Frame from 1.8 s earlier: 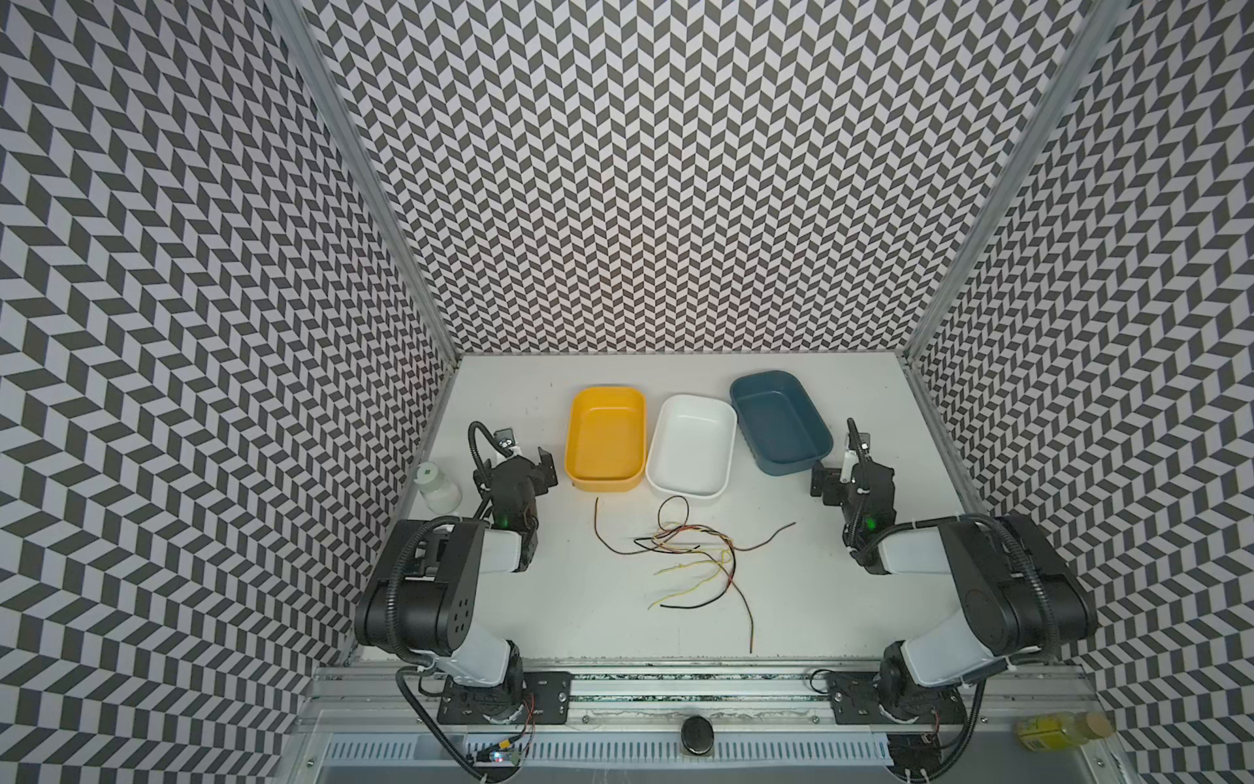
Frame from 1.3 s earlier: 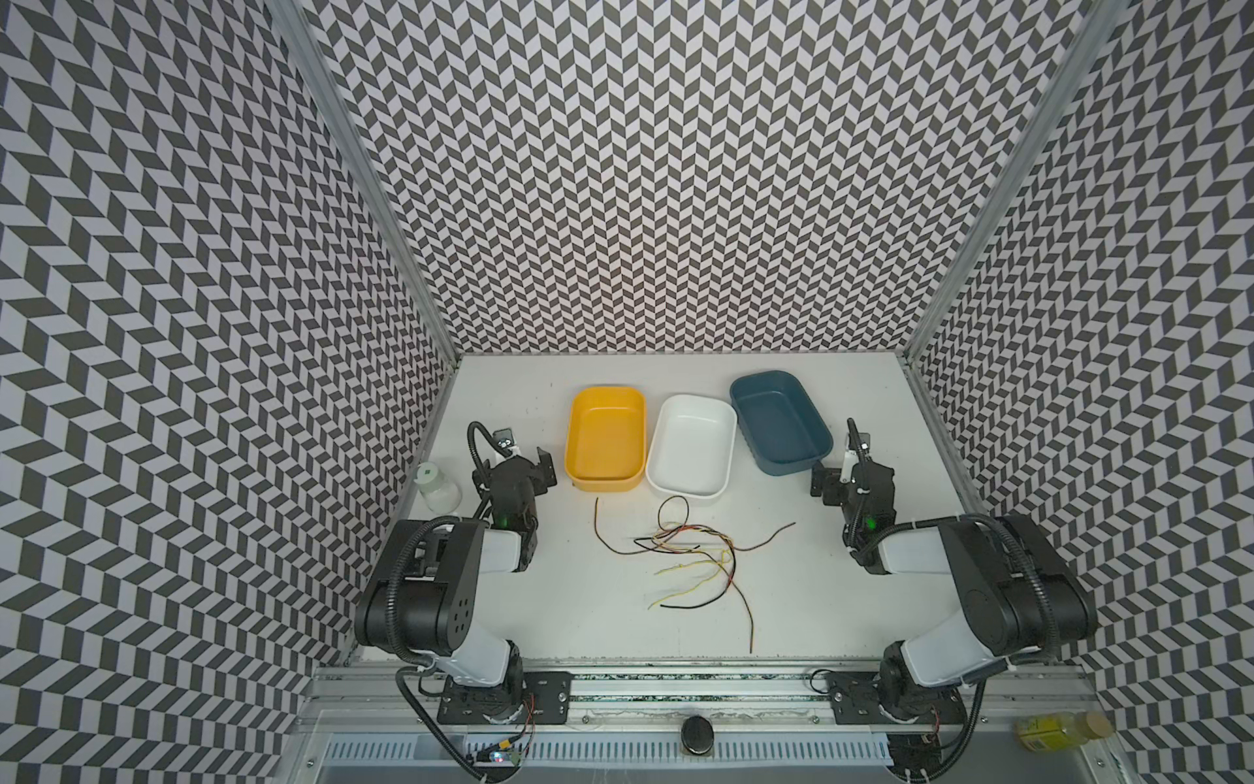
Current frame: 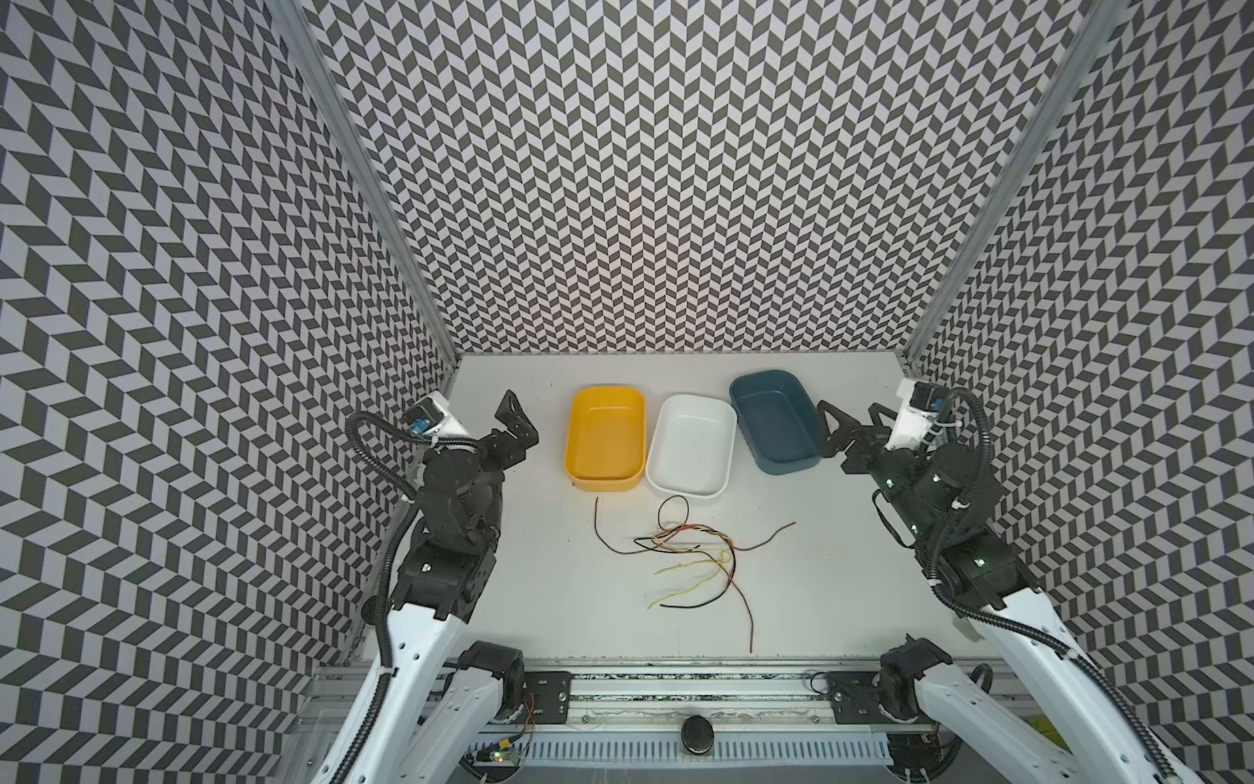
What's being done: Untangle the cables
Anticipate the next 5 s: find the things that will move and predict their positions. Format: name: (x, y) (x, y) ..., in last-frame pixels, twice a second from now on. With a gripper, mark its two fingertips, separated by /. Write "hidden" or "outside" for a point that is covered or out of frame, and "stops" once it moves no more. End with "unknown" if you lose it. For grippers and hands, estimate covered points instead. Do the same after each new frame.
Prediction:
yellow cable: (694, 570) (694, 570) (694, 570) (694, 570) (694, 570) (694, 570) (690, 572) (685, 575) (681, 578) (676, 569) (672, 557)
black cable: (698, 561) (698, 561) (698, 561) (698, 561) (698, 561) (698, 561) (697, 565) (695, 570) (694, 575) (687, 561) (678, 541)
robot's left gripper: (462, 422)/(514, 395) (525, 470)/(577, 458) (581, 531)/(631, 523) (606, 551)/(652, 536) (626, 558)/(669, 543) (631, 560)/(669, 544) (639, 557)/(670, 543) (649, 557)/(672, 545) (664, 550)/(666, 549) (667, 531)/(668, 530) (671, 526)/(672, 525)
robot's right gripper: (824, 404)/(870, 408) (751, 499)/(788, 491) (726, 553)/(761, 537) (728, 560)/(763, 541) (732, 563)/(765, 543) (731, 565)/(764, 544) (730, 567)/(763, 545) (724, 571)/(755, 547) (716, 580)/(746, 555) (711, 561)/(744, 552) (720, 529)/(736, 546)

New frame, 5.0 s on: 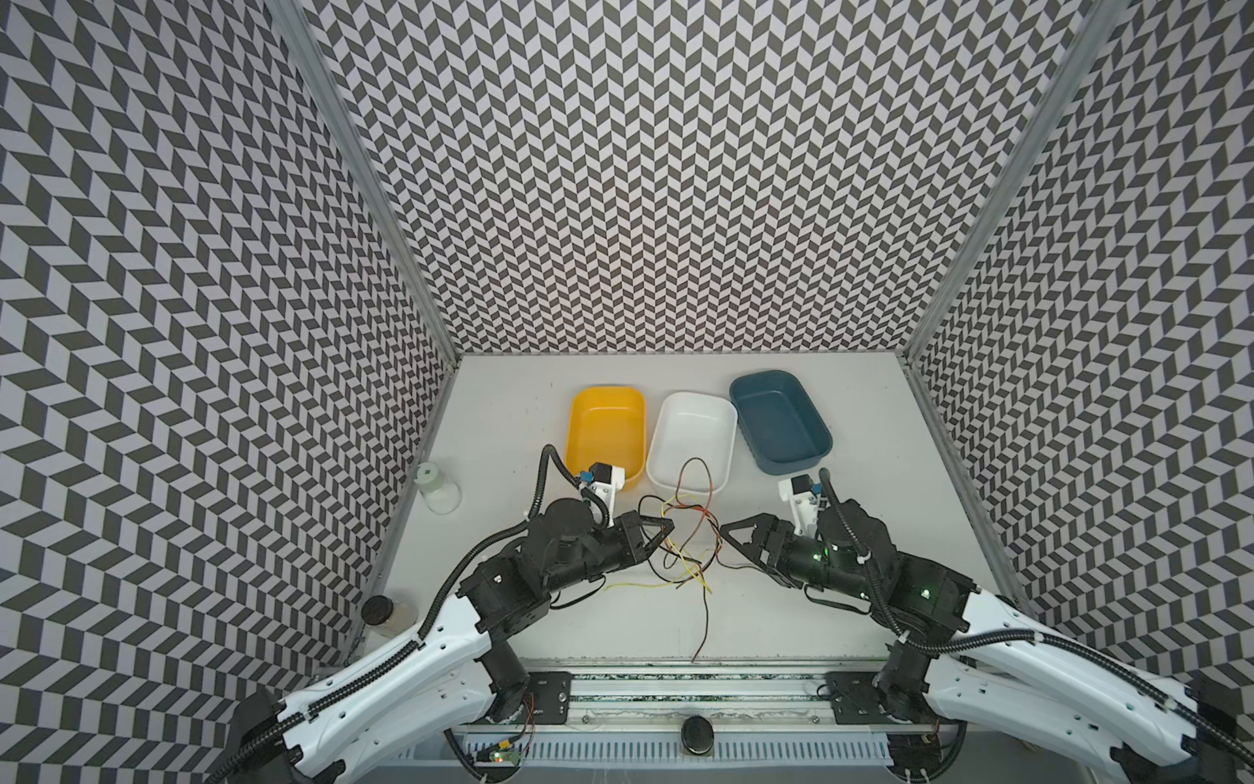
red cable: (692, 525) (694, 520) (692, 521) (693, 520) (703, 518) (713, 508) (733, 493) (749, 479) (750, 473) (742, 474) (731, 473)
red cable: (699, 555) (699, 554) (698, 556) (699, 555) (706, 555) (703, 552) (724, 545) (745, 532) (750, 519) (740, 517) (720, 508)
yellow cable: (672, 557) (674, 555) (676, 555) (678, 555) (684, 553) (692, 548) (714, 532) (733, 516) (736, 508) (726, 507) (713, 499)
black cable: (678, 541) (675, 534) (677, 536) (680, 535) (686, 534) (688, 528) (701, 516) (717, 506) (727, 505) (722, 505) (705, 497)
robot's left gripper: (671, 526)/(672, 525) (673, 528)/(674, 528) (680, 526)/(681, 526) (681, 522)/(681, 522) (686, 520)/(687, 520) (672, 531)/(673, 531) (658, 504)/(659, 504) (653, 505)/(672, 519) (679, 532)/(713, 551) (688, 524)/(720, 531) (678, 509)/(679, 509)
robot's right gripper: (720, 529)/(736, 546) (718, 522)/(724, 549) (736, 502)/(745, 516) (717, 528)/(739, 527) (700, 539)/(722, 530) (741, 508)/(742, 508) (773, 489)/(774, 489) (808, 477)/(809, 477) (796, 472)/(797, 472) (791, 474)/(792, 474) (805, 474)/(806, 473)

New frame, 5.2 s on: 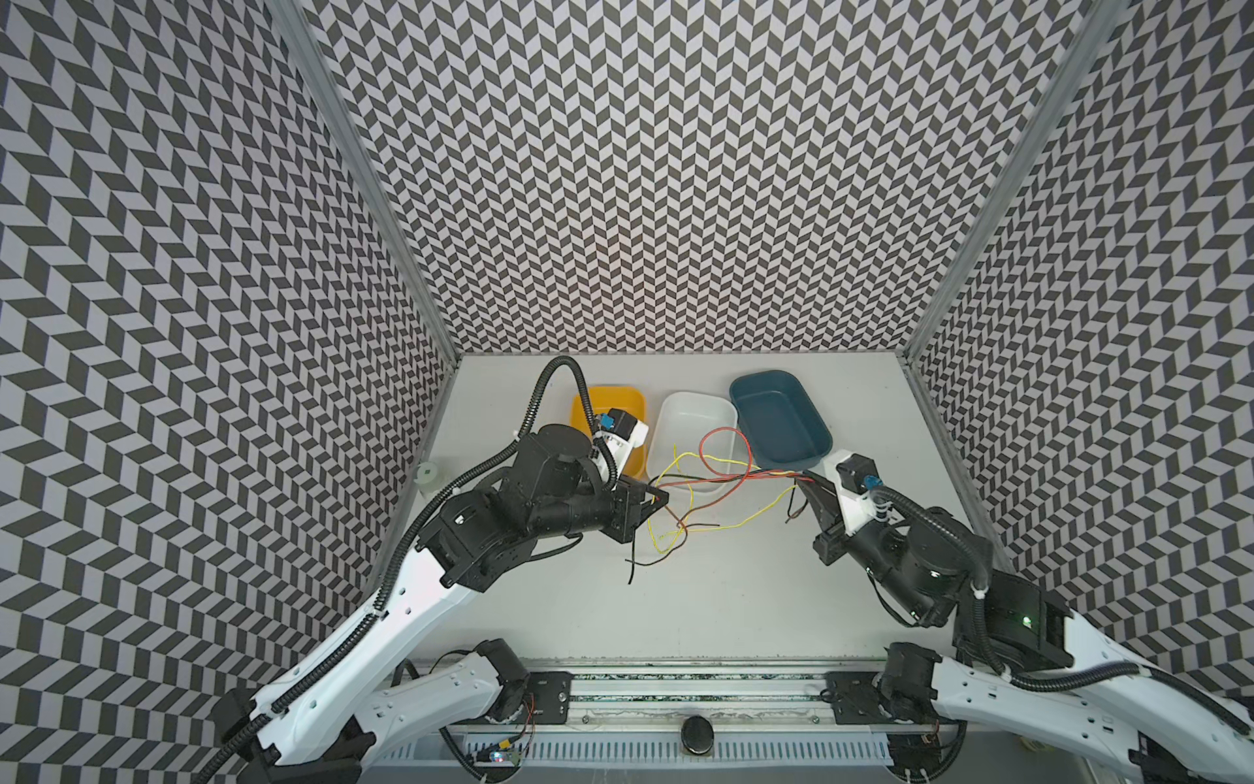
red cable: (727, 472) (728, 487) (703, 488) (698, 488) (712, 509) (718, 519) (717, 523) (735, 523) (740, 515) (705, 544) (713, 528)
red cable: (711, 504) (712, 524) (691, 529) (687, 530) (701, 541) (707, 544) (705, 531) (715, 521) (715, 516) (688, 555) (696, 547)
yellow cable: (707, 496) (706, 515) (677, 507) (669, 502) (680, 513) (684, 518) (680, 515) (686, 515) (679, 519) (672, 528) (684, 513)
black cable: (698, 494) (698, 511) (675, 515) (669, 517) (681, 532) (686, 541) (680, 537) (684, 533) (687, 528) (670, 554) (688, 542)
robot's left gripper: (661, 496)/(663, 497) (668, 515)/(669, 516) (666, 529)/(667, 530) (683, 512)/(684, 512) (690, 531)/(691, 532) (694, 541)/(695, 542) (668, 530)/(669, 530) (652, 526)/(653, 527) (641, 543)/(642, 544) (654, 548)/(655, 548) (680, 522)/(681, 523)
robot's right gripper: (806, 473)/(807, 472) (822, 470)/(824, 469) (804, 488)/(835, 463) (729, 524)/(751, 501) (716, 489)/(739, 474) (725, 471)/(737, 467) (782, 459)/(782, 459) (820, 455)/(820, 455) (838, 443)/(839, 443) (796, 456)/(818, 449) (746, 510)/(767, 488)

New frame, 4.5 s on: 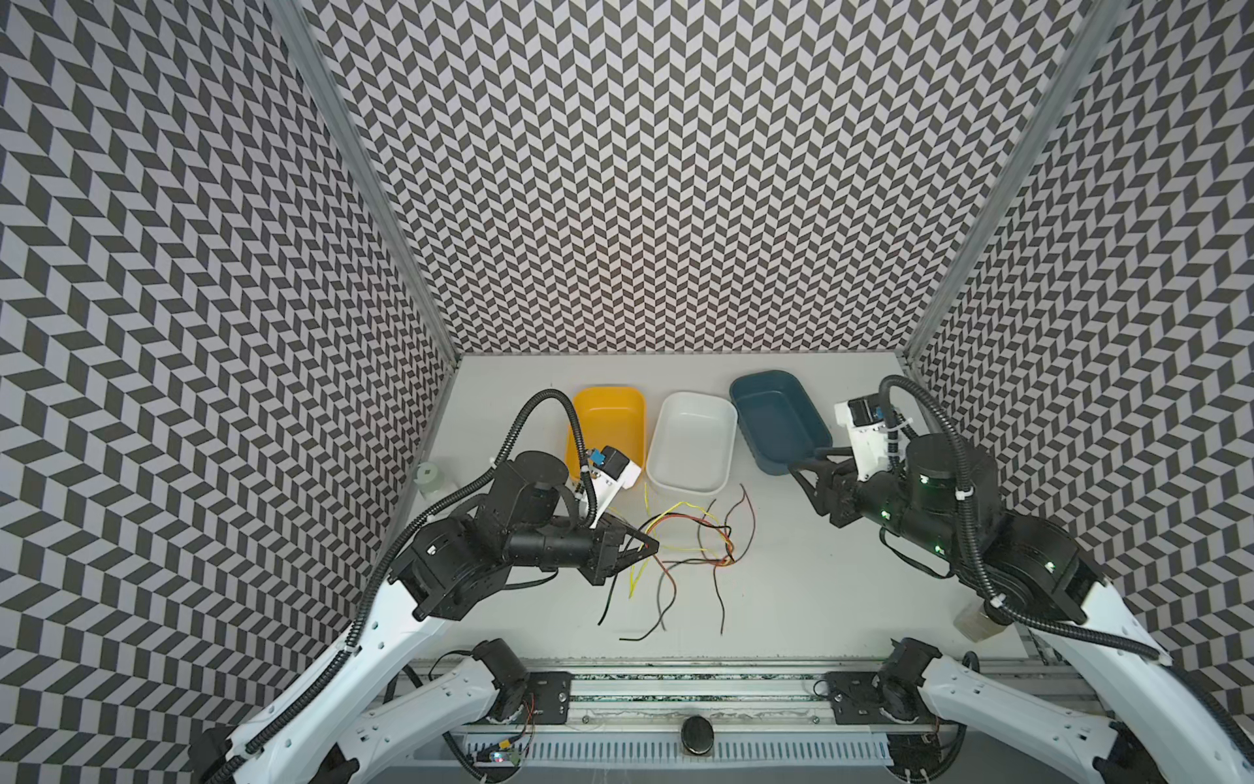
red cable: (701, 547) (714, 527) (716, 530) (708, 520) (703, 517) (709, 512) (734, 499) (779, 484) (775, 495) (745, 524) (742, 529)
red cable: (686, 559) (697, 546) (697, 544) (688, 536) (695, 535) (701, 531) (719, 517) (773, 500) (774, 515) (743, 548) (743, 554)
yellow cable: (672, 529) (684, 512) (686, 515) (680, 507) (681, 504) (686, 500) (700, 487) (730, 467) (725, 488) (702, 542) (702, 554)
black cable: (668, 557) (690, 541) (688, 538) (679, 530) (677, 517) (685, 503) (709, 493) (749, 491) (750, 508) (723, 542) (721, 547)
robot's left gripper: (656, 546)/(657, 547) (680, 522)/(681, 523) (681, 535)/(682, 535) (673, 524)/(674, 524) (667, 515)/(668, 516) (665, 521)/(666, 521) (655, 509)/(656, 509) (637, 497)/(653, 486) (632, 502)/(650, 511) (646, 501)/(686, 550) (675, 479)/(717, 536)
robot's right gripper: (792, 459)/(816, 450) (745, 511)/(766, 488) (736, 501)/(750, 484) (731, 517)/(754, 490) (729, 524)/(757, 495) (758, 476)/(759, 475) (806, 470)/(807, 469) (861, 447)/(862, 446) (819, 457)/(820, 457) (781, 487)/(781, 487) (766, 490)/(767, 489)

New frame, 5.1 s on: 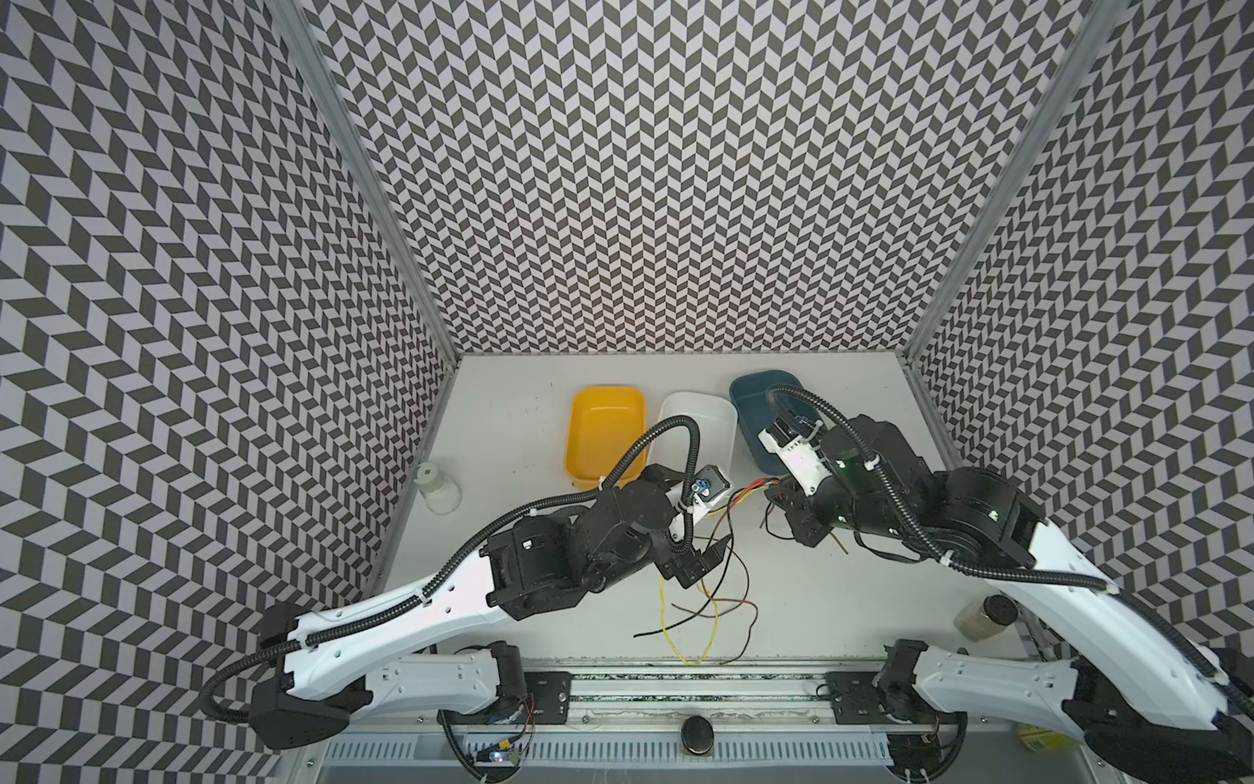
red cable: (741, 529) (737, 523) (730, 525) (716, 514) (707, 515) (702, 513) (709, 537) (698, 501) (699, 498) (707, 502) (711, 507)
red cable: (743, 555) (735, 543) (717, 548) (693, 537) (702, 547) (695, 547) (692, 545) (684, 531) (685, 535) (684, 539) (689, 544)
yellow cable: (701, 555) (698, 545) (684, 552) (662, 533) (661, 531) (652, 528) (646, 535) (648, 517) (653, 520) (659, 526) (664, 527)
black cable: (721, 547) (711, 533) (707, 529) (696, 508) (697, 496) (699, 494) (721, 496) (693, 482) (686, 489) (693, 497) (697, 505)
robot's left gripper: (686, 478)/(727, 537) (690, 474)/(732, 533) (676, 456)/(716, 498) (706, 499)/(710, 505) (725, 516)/(727, 520) (715, 512)/(716, 514) (707, 531)/(708, 533) (709, 486)/(711, 489) (714, 499)/(716, 501) (720, 511)/(722, 514) (711, 504)/(725, 521)
robot's right gripper: (764, 487)/(765, 487) (764, 475)/(765, 475) (761, 481)/(762, 480) (762, 468)/(762, 467) (774, 458)/(775, 457) (776, 438)/(795, 424) (854, 430)/(895, 414) (819, 464)/(854, 453) (741, 484)/(757, 474) (719, 471)/(725, 469) (727, 474)/(728, 473)

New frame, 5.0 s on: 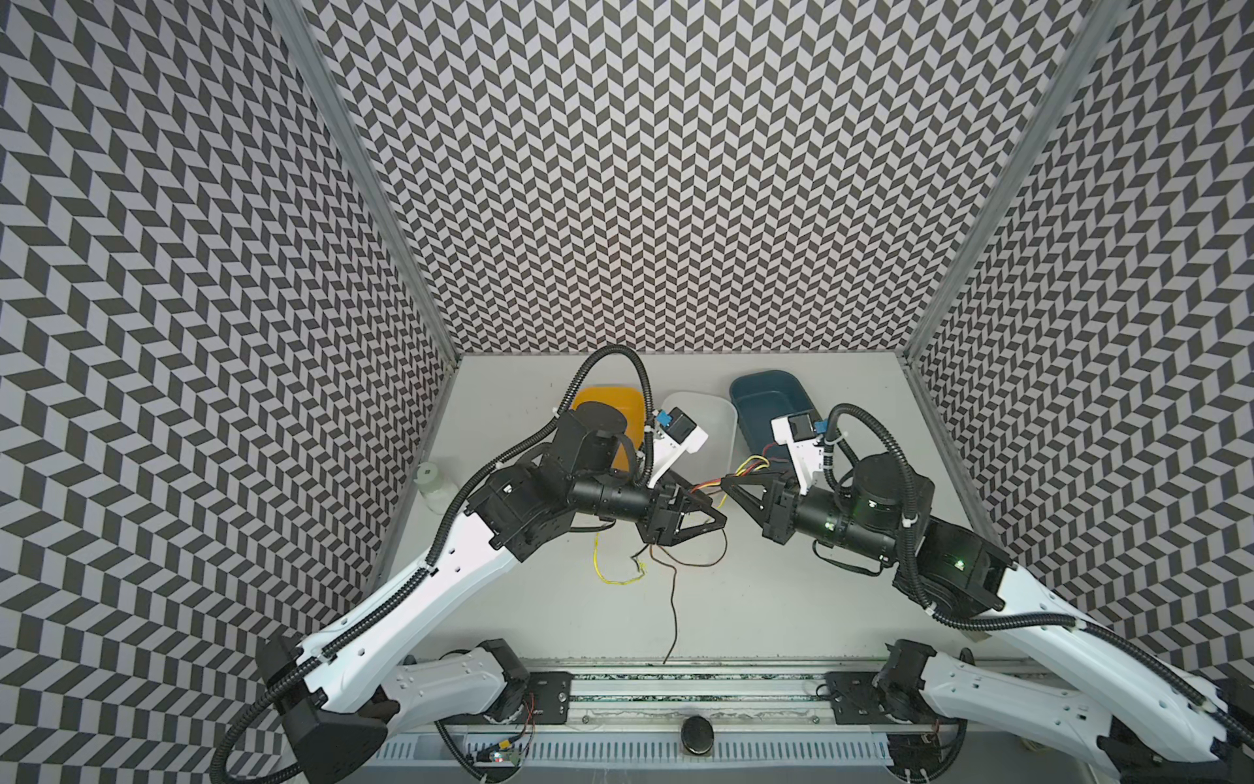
red cable: (711, 508) (710, 508) (697, 506) (698, 507) (702, 507) (705, 506) (705, 506) (706, 506) (711, 511) (735, 521) (788, 500)
red cable: (690, 545) (686, 533) (670, 530) (673, 534) (679, 537) (683, 537) (684, 536) (686, 533) (680, 526) (653, 505) (639, 490)
yellow cable: (664, 527) (656, 535) (639, 531) (642, 531) (649, 533) (653, 533) (655, 532) (656, 529) (652, 523) (629, 501) (609, 490)
black cable: (698, 506) (699, 502) (690, 495) (692, 496) (697, 498) (699, 498) (700, 497) (701, 492) (698, 484) (680, 456) (668, 443)
robot's left gripper: (710, 503)/(723, 521) (701, 501)/(711, 514) (691, 501)/(692, 503) (697, 504)/(698, 505) (704, 500)/(705, 501) (708, 501)/(709, 502) (708, 499)/(709, 500) (710, 495)/(711, 496) (708, 494)/(709, 495) (666, 459)/(667, 460) (653, 459)/(654, 460)
robot's right gripper: (726, 475)/(727, 474) (723, 485)/(724, 484) (735, 493)/(742, 486) (716, 505)/(726, 492) (704, 497)/(713, 482) (705, 495)/(715, 479) (712, 513)/(723, 488) (685, 523)/(695, 501) (707, 487)/(707, 487) (757, 484)/(757, 484) (804, 477)/(804, 477)

